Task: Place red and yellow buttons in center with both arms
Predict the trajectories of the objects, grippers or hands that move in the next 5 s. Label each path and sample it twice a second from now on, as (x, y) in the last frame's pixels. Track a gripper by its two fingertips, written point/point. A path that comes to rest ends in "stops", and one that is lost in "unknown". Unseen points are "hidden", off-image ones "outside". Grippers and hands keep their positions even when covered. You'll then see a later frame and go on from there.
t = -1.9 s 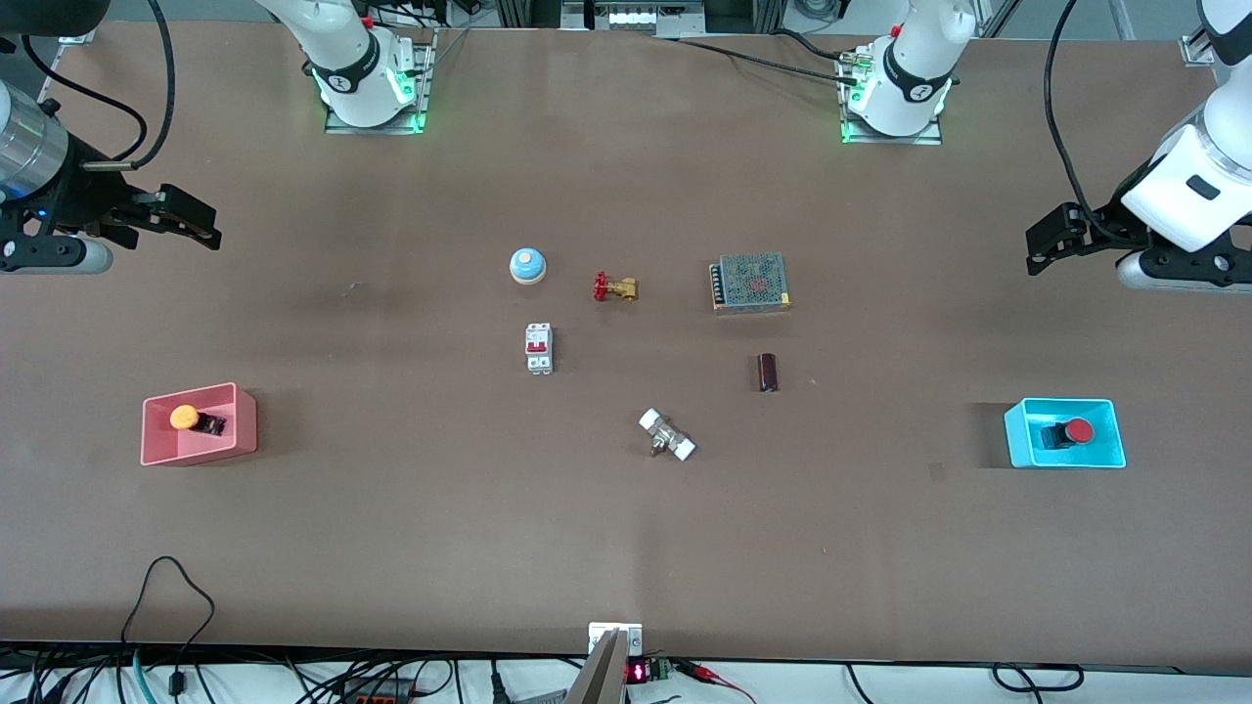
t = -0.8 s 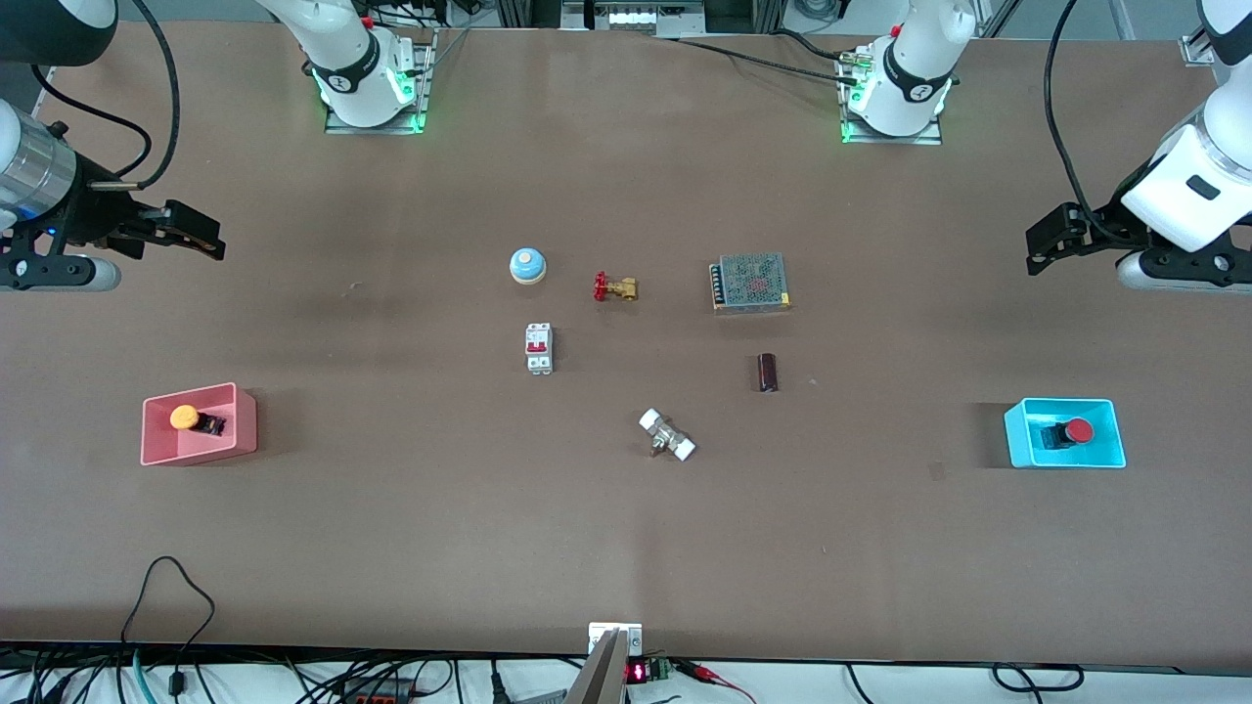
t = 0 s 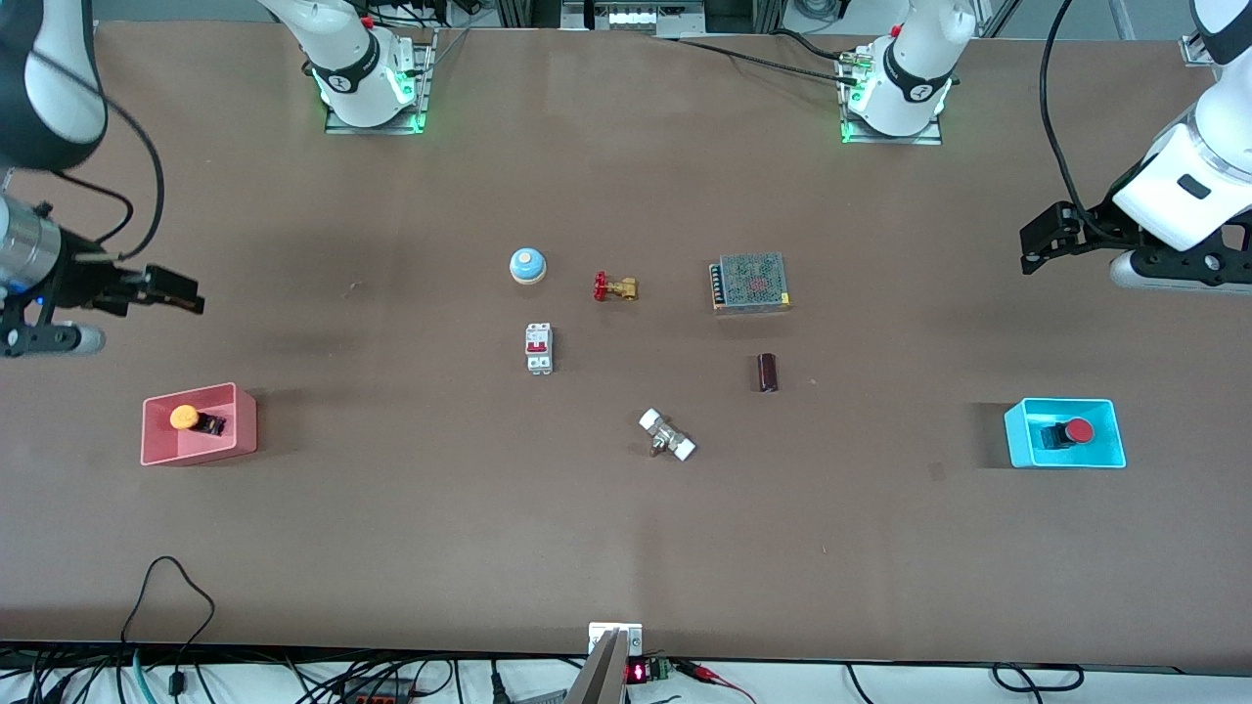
red push button: (1068, 432) (1068, 432) (1068, 432) (1068, 432) (1068, 432) (1068, 432) (1068, 432) (1073, 430) (1080, 421) (1001, 414) (921, 407)
robot's left gripper: (1026, 267)/(1108, 273) (995, 321)/(1065, 323) (1053, 403)/(1120, 400) (1052, 437)/(1114, 440) (1039, 436)/(1095, 437) (1037, 437)/(1093, 437) (1041, 436)/(1084, 436) (1052, 436)/(1071, 437) (1076, 424)/(1097, 424) (994, 417)/(1016, 422) (880, 409)/(900, 412)
robot's right gripper: (129, 309)/(198, 307) (114, 360)/(184, 360) (117, 410)/(183, 405) (122, 429)/(186, 420) (141, 433)/(202, 423) (150, 433)/(210, 421) (169, 431)/(226, 418) (167, 431)/(220, 418) (178, 430)/(211, 422) stops

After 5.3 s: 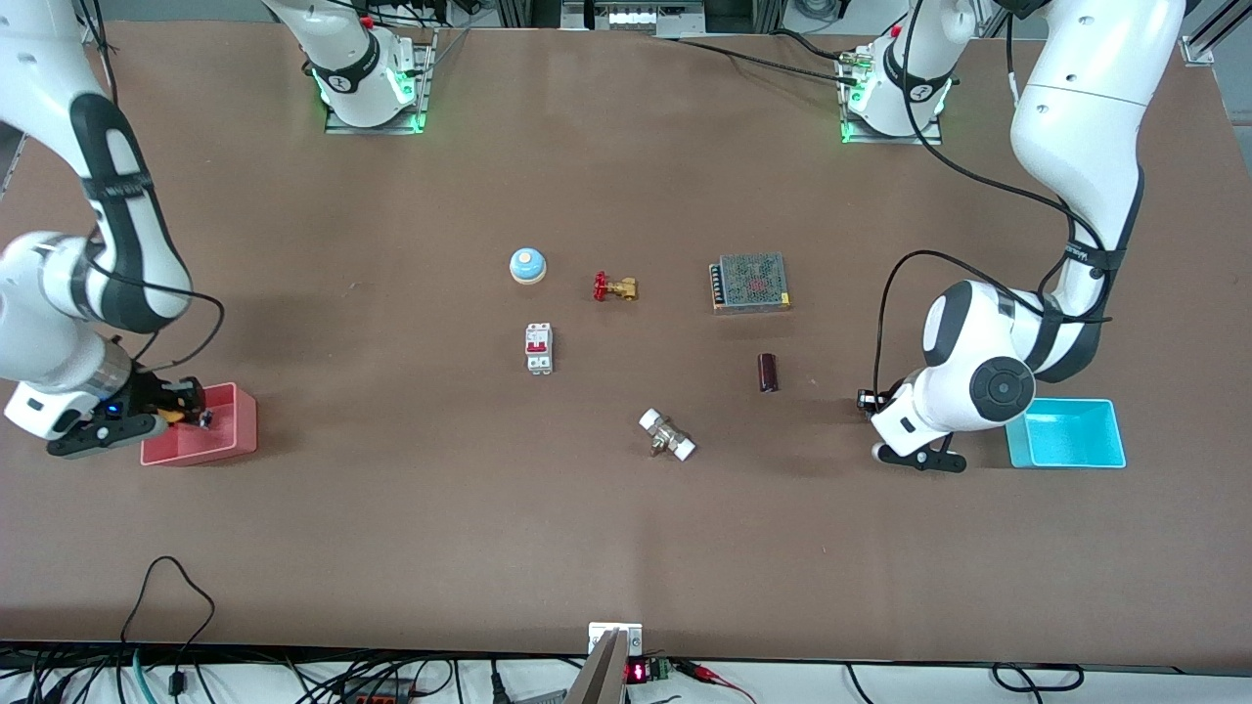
yellow push button: (184, 415) (238, 352) (366, 348) (413, 348) (426, 352) stops
robot's left gripper: (869, 407)/(888, 409) (865, 405)/(887, 408) (870, 400)/(925, 407) (948, 412)/(1016, 416) (1028, 384)/(1111, 386) (1018, 312)/(1100, 313) (1017, 250)/(1097, 249) (1015, 258)/(1092, 258) stops
robot's right gripper: (172, 422)/(196, 415) (218, 362)/(244, 358) (355, 358)/(379, 355) (398, 357)/(420, 352) (415, 362)/(436, 356) (403, 364)/(445, 353) (348, 374)/(406, 366) (165, 300)/(238, 300) (90, 288)/(165, 289) (131, 277)/(203, 279) (136, 277)/(208, 279)

